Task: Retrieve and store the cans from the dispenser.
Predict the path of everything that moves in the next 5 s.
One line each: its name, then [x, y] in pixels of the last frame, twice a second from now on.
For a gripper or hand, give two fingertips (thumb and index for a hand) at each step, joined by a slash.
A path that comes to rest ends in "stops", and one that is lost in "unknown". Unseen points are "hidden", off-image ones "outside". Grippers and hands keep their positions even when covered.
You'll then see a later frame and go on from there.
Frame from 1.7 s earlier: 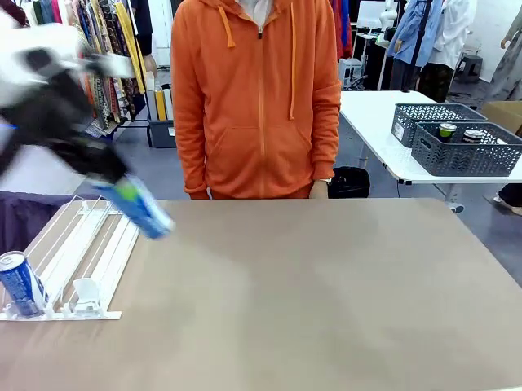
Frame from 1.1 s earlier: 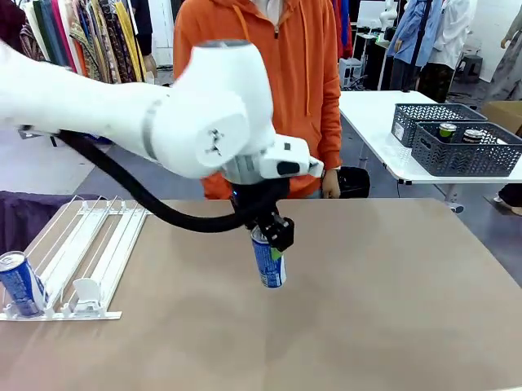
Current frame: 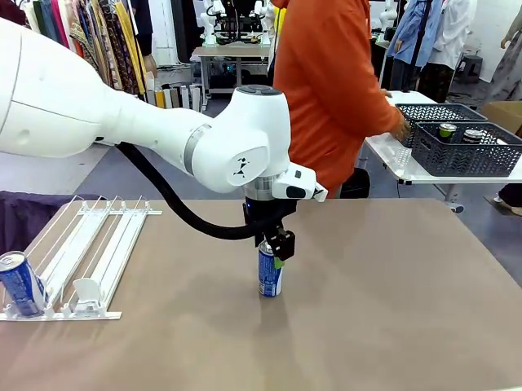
dark gray perforated plastic basket: [438, 125] [436, 124] [476, 54] [446, 144] [423, 219] [432, 235] [436, 241] stops
human hand on the left: [407, 125]/[409, 135] [427, 120]/[424, 130] [458, 62]/[462, 69] [406, 122]/[409, 138] [366, 171]/[366, 194] [375, 177]/[371, 205] [309, 190]/[303, 208] [237, 206]/[230, 216] [224, 213]/[218, 223] [228, 200]/[222, 212] [260, 228]/[247, 242]
human hand on the right: [391, 95]/[396, 104] [404, 99]/[410, 105] [419, 57]/[424, 54] [416, 119]/[429, 121] [415, 172]/[435, 177] [429, 184]/[447, 186] [386, 191]/[388, 194] [337, 195]/[335, 202] [325, 200]/[327, 209] [327, 197]/[329, 207] [335, 196]/[337, 206]
robot's left gripper: [278, 268]/[261, 248] [270, 220]/[244, 197] [91, 172]/[75, 171] outside outside outside outside outside [11, 245]/outside [37, 259]/outside [43, 279]/[4, 278]

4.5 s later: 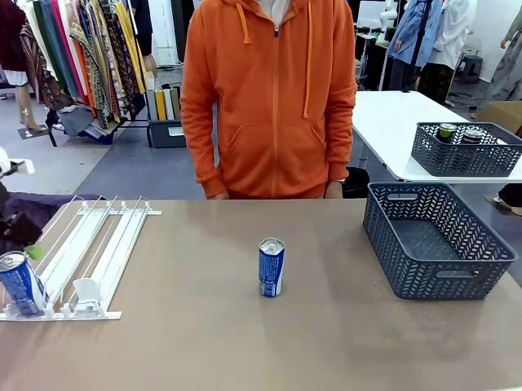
blue drink can: [271, 268] [271, 268] [272, 268] [356, 212] [414, 195] [424, 217] stops
blue drink can: [22, 284] [22, 284] [22, 284] [22, 284] [22, 284] [17, 272] [3, 243] [1, 198] [1, 201] [29, 184] [203, 217]
human hand on the left: [228, 200]/[222, 212] [260, 228]/[247, 242] [291, 257]/[272, 272] [369, 193]/[367, 205] [424, 171]/[433, 183] [401, 188]/[407, 199] [316, 169]/[312, 176] [223, 211]/[217, 222] [223, 213]/[216, 224] [218, 204]/[212, 218] [224, 203]/[218, 217]
human hand on the right: [327, 197]/[329, 207] [335, 196]/[337, 206] [343, 195]/[345, 205] [348, 196]/[350, 205] [352, 196]/[353, 205] [348, 197]/[350, 206] [338, 197]/[339, 207] [322, 195]/[324, 205] stops
robot's left gripper: [37, 259]/outside [43, 279]/[4, 278] [40, 277]/outside [37, 280]/outside [27, 287]/[2, 287] [24, 286]/outside outside outside outside [9, 179]/outside [236, 222]/[212, 218]

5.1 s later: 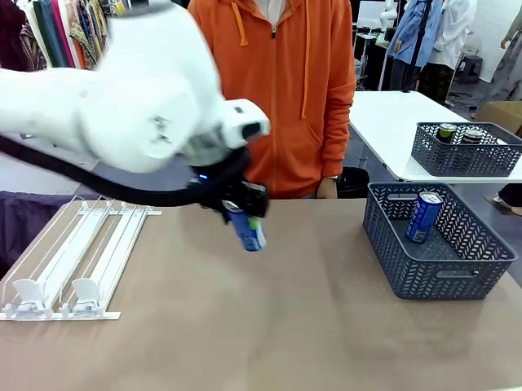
blue drink can: [245, 226] [265, 247] [276, 258] [275, 257] [275, 258] [274, 259] [338, 217] [414, 207] [413, 229] stops
human hand on the left: [226, 204]/[219, 218] [238, 204]/[231, 218] [247, 204]/[241, 218] [259, 204]/[251, 218] [278, 205]/[262, 219] [297, 206]/[274, 221] [348, 179]/[338, 200] [424, 181]/[431, 197] [418, 200]/[428, 212] [289, 177]/[285, 183] [226, 198]/[221, 211]
human hand on the right: [319, 196]/[321, 206] [328, 197]/[329, 208] [335, 199]/[337, 209] [339, 200]/[341, 210] [341, 199]/[343, 209] [343, 198]/[344, 208] [345, 197]/[347, 207] [348, 196]/[349, 205] [345, 195]/[347, 204] [329, 196]/[331, 206] [323, 197]/[325, 207]
robot's left gripper: [256, 230]/[233, 225] [279, 263]/[259, 252] [284, 263]/[265, 253] [288, 262]/[260, 247] [285, 231]/[247, 219] [172, 164]/[136, 177] outside outside stops

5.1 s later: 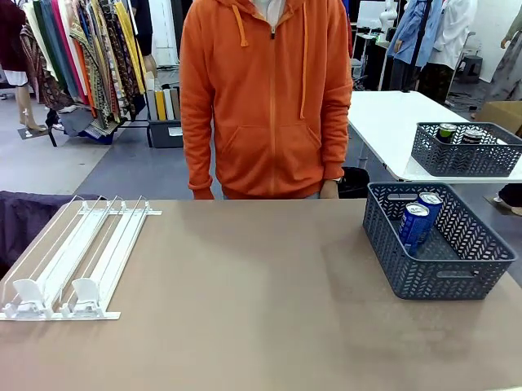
blue drink can: [424, 217] [424, 217] [424, 217] [438, 168] [447, 116] [428, 99] [418, 118] [416, 123] stops
blue drink can: [412, 230] [412, 230] [412, 230] [435, 177] [455, 120] [439, 101] [428, 120] [427, 125] stops
dark gray perforated plastic basket: [436, 241] [436, 241] [436, 241] [452, 187] [465, 128] [450, 103] [439, 121] [437, 126] stops
human hand on the left: [214, 202]/[208, 217] [274, 190]/[270, 201] [345, 181]/[344, 200] [403, 151]/[403, 171] [439, 115]/[438, 128] [442, 98]/[442, 108] [436, 112]/[436, 119] [375, 153]/[373, 166] [314, 179]/[310, 195] [262, 191]/[257, 206] [210, 204]/[205, 218]
human hand on the right: [322, 197]/[324, 207] [387, 187]/[396, 193] [445, 186]/[459, 190] [440, 149]/[456, 148] [427, 101]/[444, 96] [413, 83]/[425, 81] [406, 99]/[416, 100] [367, 149]/[371, 154] [341, 178]/[343, 186] [330, 188]/[332, 197] [319, 199]/[321, 209]

